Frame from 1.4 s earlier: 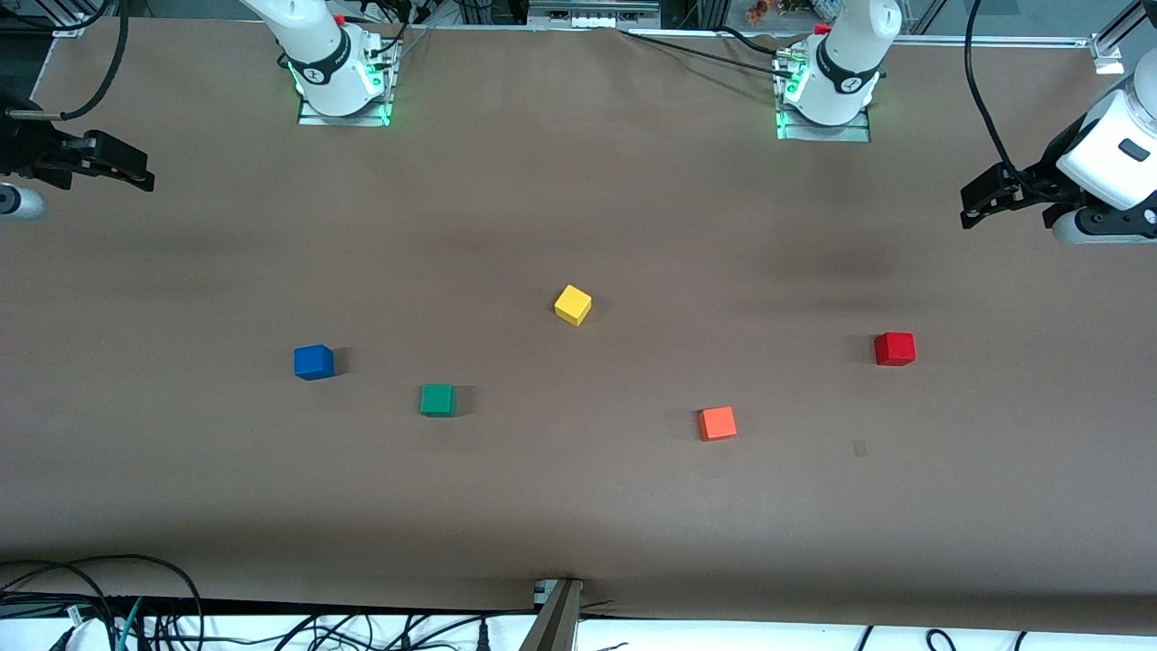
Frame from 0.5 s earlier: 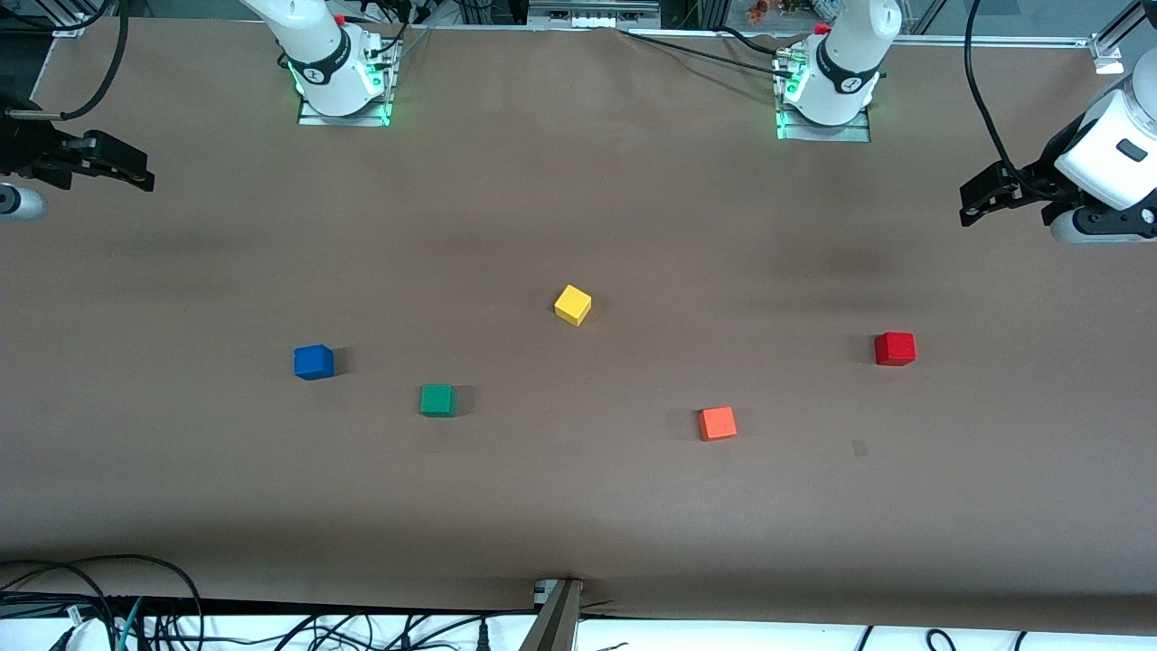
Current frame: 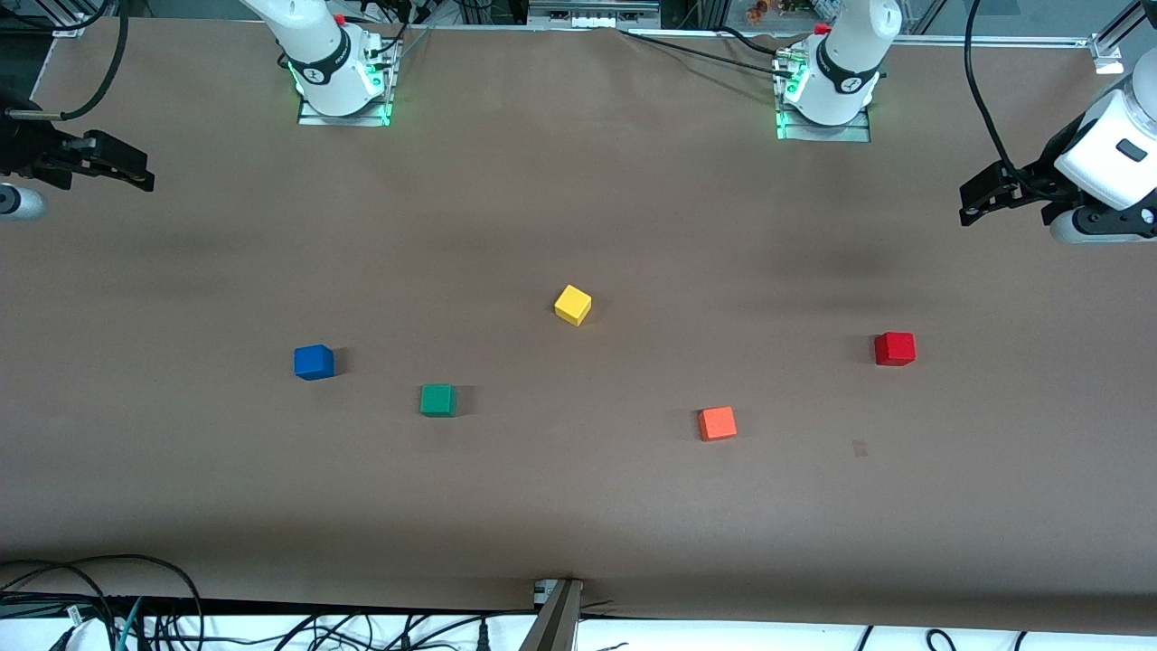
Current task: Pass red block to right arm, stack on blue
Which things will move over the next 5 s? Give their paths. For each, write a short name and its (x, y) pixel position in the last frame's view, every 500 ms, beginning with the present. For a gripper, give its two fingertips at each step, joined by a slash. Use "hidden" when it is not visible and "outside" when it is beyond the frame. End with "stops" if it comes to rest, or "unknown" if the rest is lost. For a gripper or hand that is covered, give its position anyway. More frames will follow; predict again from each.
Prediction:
red block: (895, 349) (895, 349) (895, 349) (895, 349) (895, 349) (895, 349) (895, 349) (895, 349) (899, 349) (869, 348) (796, 348)
robot's left gripper: (964, 218)/(1039, 217) (958, 218)/(1031, 216) (948, 272)/(1009, 266) (911, 312)/(966, 308) (874, 333)/(924, 332) (864, 344)/(913, 347) (874, 347)/(923, 349) (875, 352)/(904, 353) (883, 352)/(911, 354) (861, 346)/(893, 351) (778, 341)/(808, 349)
robot's right gripper: (73, 183)/(149, 185) (73, 183)/(149, 185) (73, 183)/(148, 185) (73, 183)/(148, 185) (73, 183)/(148, 185) (75, 186)/(150, 188) (75, 186)/(150, 188) (75, 186)/(150, 188) (79, 189)/(153, 190) (129, 210)/(194, 208) (224, 241)/(274, 233)

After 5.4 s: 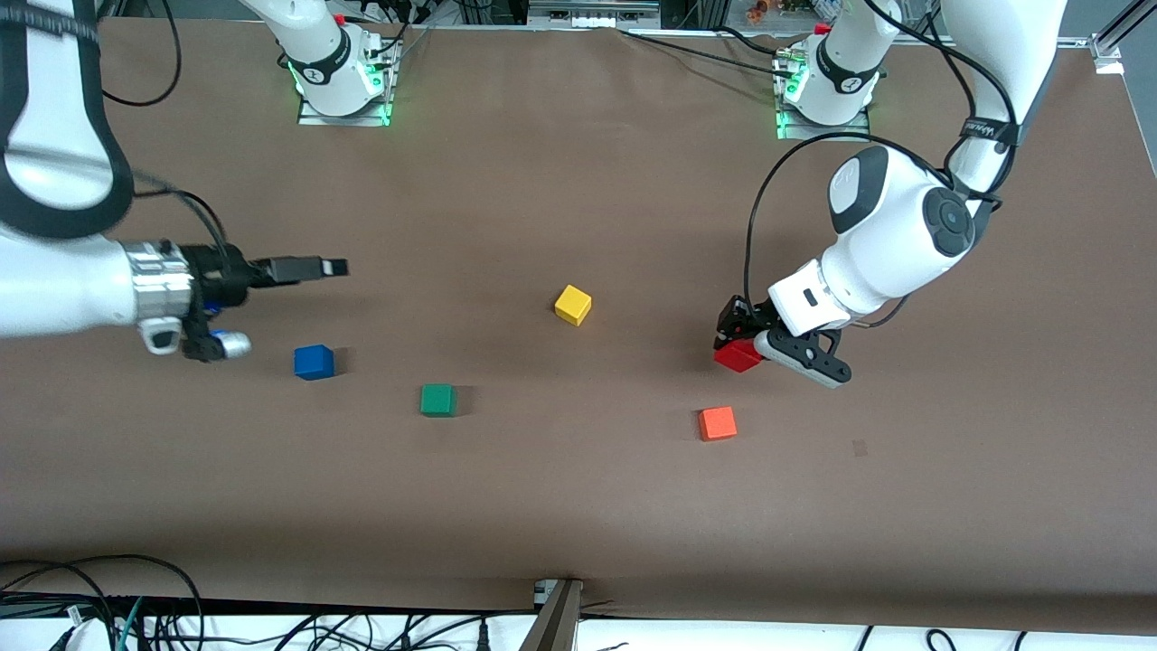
red block: (738, 353) (667, 339) (616, 330) (563, 317) (545, 313) (541, 312) stops
robot's left gripper: (716, 344)/(744, 359) (649, 327)/(670, 349) (599, 310)/(614, 340) (549, 299)/(561, 333) (531, 298)/(544, 332) (522, 294)/(534, 329) (522, 294)/(534, 328) (521, 295)/(534, 329) (520, 297)/(533, 331) (521, 298)/(534, 332) (522, 283)/(543, 343)
robot's right gripper: (315, 272)/(347, 267) (413, 299)/(421, 306) (489, 311)/(489, 325) (512, 312)/(505, 325) (522, 302)/(509, 306) (536, 302)/(515, 308) (544, 298)/(518, 304) (547, 302)/(518, 309) (556, 308)/(528, 316) stops

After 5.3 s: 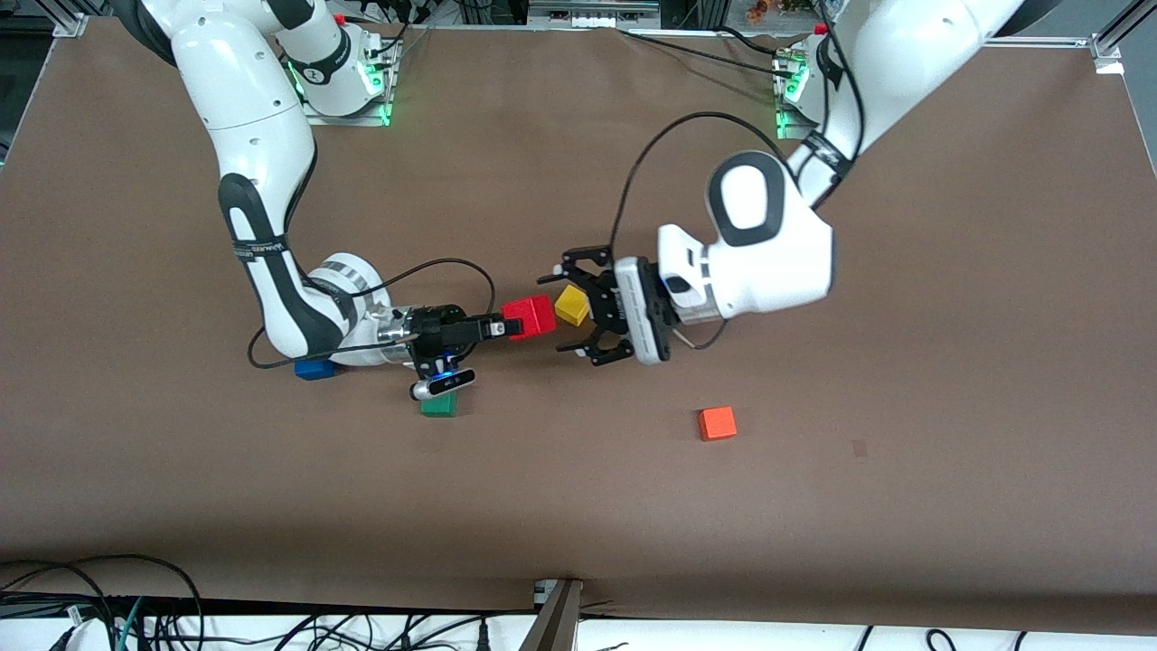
red block: (530, 316) (463, 330) (396, 343) (330, 356) (314, 355) (298, 353) stops
robot's left gripper: (540, 283)/(558, 344) (649, 279)/(652, 340) (722, 264)/(732, 315) (791, 265)/(828, 304) (824, 275)/(884, 288) (923, 274)/(1003, 274) (992, 262)/(1069, 252) (954, 235)/(1029, 229) (950, 234)/(1025, 227) (949, 230)/(1024, 223) (943, 225)/(1018, 219)
robot's right gripper: (544, 318)/(527, 323) (468, 330)/(464, 328) (387, 342)/(401, 334) (322, 365)/(349, 353) (281, 375)/(312, 365) (282, 363)/(313, 357) stops

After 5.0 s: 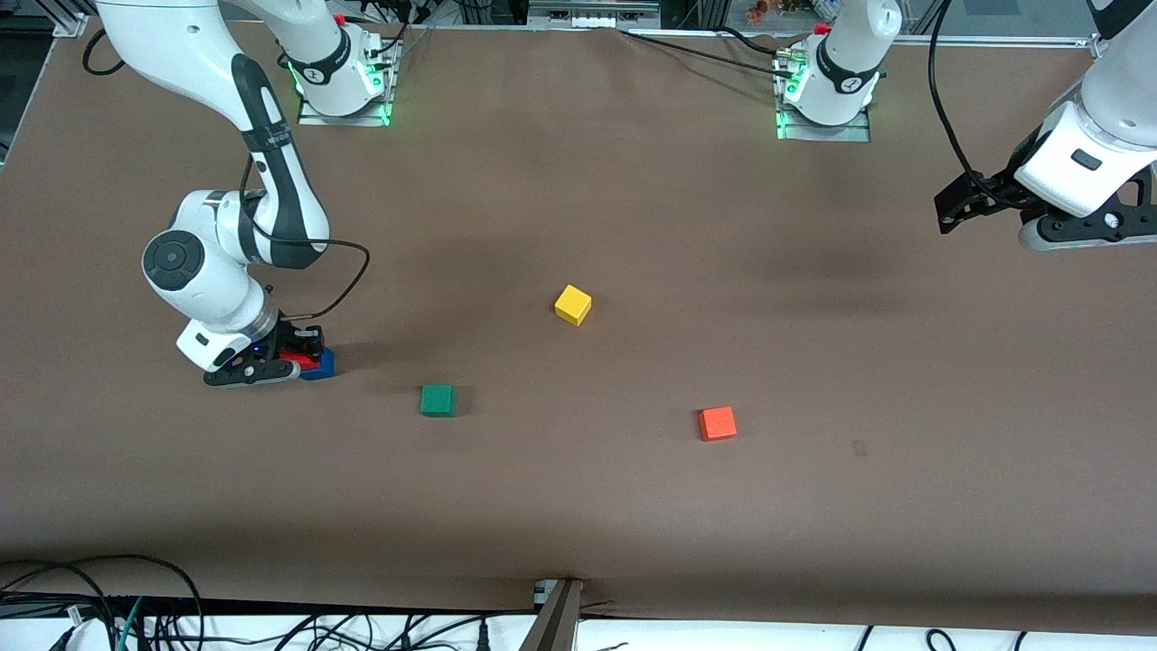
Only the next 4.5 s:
robot's left gripper: (944, 226)/(1019, 220) (947, 221)/(1022, 215) (947, 222)/(1022, 215) (946, 214)/(1022, 207) (942, 212)/(1017, 206) (940, 211)/(1016, 206) (940, 208)/(1016, 202) stops
robot's right gripper: (283, 363)/(314, 359) (284, 363)/(314, 359) (285, 363)/(315, 360) (284, 364)/(316, 360) (271, 368)/(323, 361) (241, 345)/(298, 337) (188, 302)/(252, 293) (122, 262)/(192, 254) (103, 197)/(175, 197) (71, 162)/(148, 162)

